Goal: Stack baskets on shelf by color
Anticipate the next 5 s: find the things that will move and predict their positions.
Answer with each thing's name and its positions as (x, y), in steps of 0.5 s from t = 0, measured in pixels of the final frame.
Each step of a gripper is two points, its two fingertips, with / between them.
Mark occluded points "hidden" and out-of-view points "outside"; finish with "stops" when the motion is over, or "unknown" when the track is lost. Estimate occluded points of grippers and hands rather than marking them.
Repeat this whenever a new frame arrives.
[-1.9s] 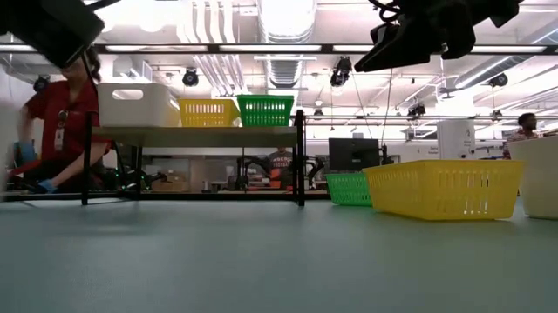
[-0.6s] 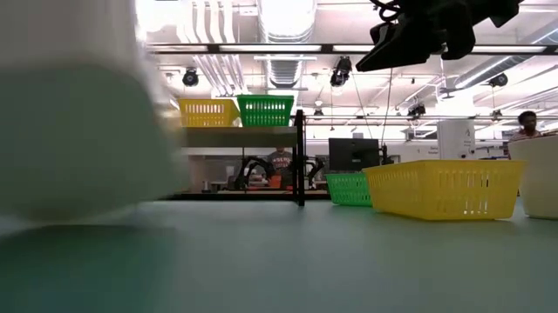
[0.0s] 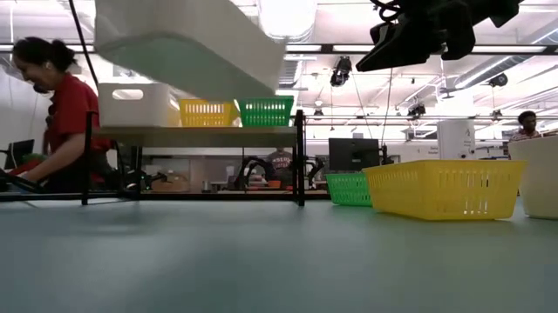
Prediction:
white plastic bin: (187, 42) (188, 18) (159, 24) (150, 40) (146, 55) (143, 70) (148, 71) (146, 75) (143, 79) (141, 80) (139, 82)
robot's left gripper: outside outside (143, 3)/(143, 3) (141, 24)/(141, 24) (138, 51)/(138, 51) (137, 55)/(137, 55) (141, 55)/(141, 55) (140, 58)/(140, 58) (137, 65)/(137, 65) stops

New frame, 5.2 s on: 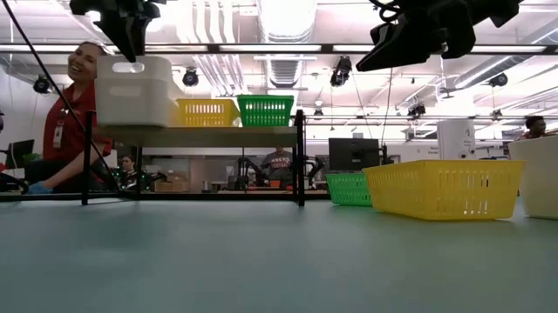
yellow slotted basket: (444, 190) (444, 190) (444, 190) (444, 190) (444, 190) (444, 190) (444, 190) (444, 190) (444, 190) (439, 178) (383, 116)
robot's left gripper: (141, 60)/(134, 62) (158, 42)/(153, 44) (154, 60)/(153, 60) (171, 48)/(171, 48) (148, 92)/(148, 92) (150, 89)/(150, 89) (206, 40)/(206, 40) outside outside outside outside
robot's right gripper: (351, 75)/(349, 74) (351, 75)/(349, 74) (352, 75)/(349, 75) (359, 73)/(356, 74) (359, 75)/(357, 76) (359, 74)/(357, 76) (383, 57)/(379, 60) (431, 85)/(426, 88) (487, 154)/(468, 157) (490, 196)/(482, 194) (412, 122)/(412, 122)

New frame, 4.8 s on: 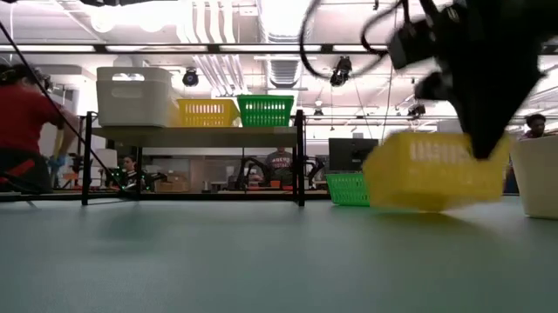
yellow slotted basket: (436, 171) (323, 53) (270, 25) (246, 35) (230, 56) (217, 76) (213, 88) (210, 99) (207, 109) stops
robot's right gripper: (466, 174)/(466, 174) (344, 47)/(344, 47) (266, 6)/(266, 6) (243, 28)/(243, 28) (220, 54)/(220, 54) (226, 81)/(226, 81) (224, 84)/(226, 83) (219, 73)/(221, 73) (270, 51)/(270, 51) (311, 87)/(311, 87) (336, 108)/(336, 108)

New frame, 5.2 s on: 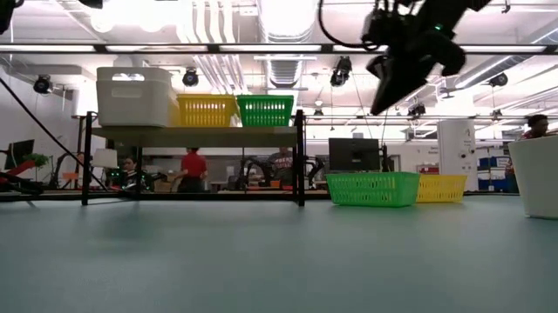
green slotted basket: (372, 189) (372, 189) (372, 189) (371, 189) (393, 187) (399, 168) (359, 95) (320, 47) (288, 50) (273, 59) (273, 70)
robot's right gripper: (363, 119)/(363, 119) (385, 124)/(380, 124) (392, 155)/(383, 151) (401, 185)/(393, 180) (401, 192)/(399, 191) (390, 170)/(390, 170) (346, 94)/(346, 94) (310, 39)/(310, 39) (279, 39)/(279, 39) (260, 58)/(260, 58) (263, 70)/(263, 70)

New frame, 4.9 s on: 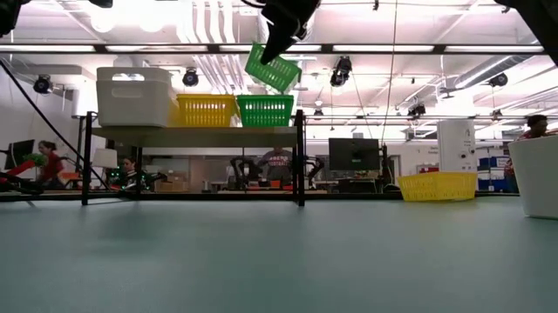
green slotted basket: (273, 69) (274, 77) (272, 81) (270, 85) (268, 97) (266, 107) stops
robot's right gripper: (262, 67)/(262, 67) (263, 75)/(263, 75) (260, 73)/(262, 73) (260, 73)/(262, 72) (253, 57)/(254, 57) (252, 64)/(252, 64) (285, 67)/(285, 67) (321, 78)/(321, 78) (453, 77)/(453, 77) outside outside

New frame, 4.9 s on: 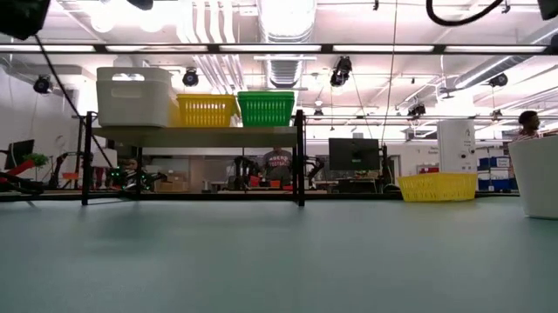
white plastic bin: (537, 177) (537, 177) (535, 176) (531, 176) (519, 174) (506, 173) (475, 172) (450, 171) stops
robot's right gripper: outside outside (538, 154)/(538, 154) (506, 179)/(506, 179) (482, 127)/(482, 127) (506, 158)/(506, 158) (307, 112)/(307, 112) (367, 64)/(367, 64) (440, 54)/(440, 54) (463, 32)/(463, 32) (535, 30)/(535, 30)

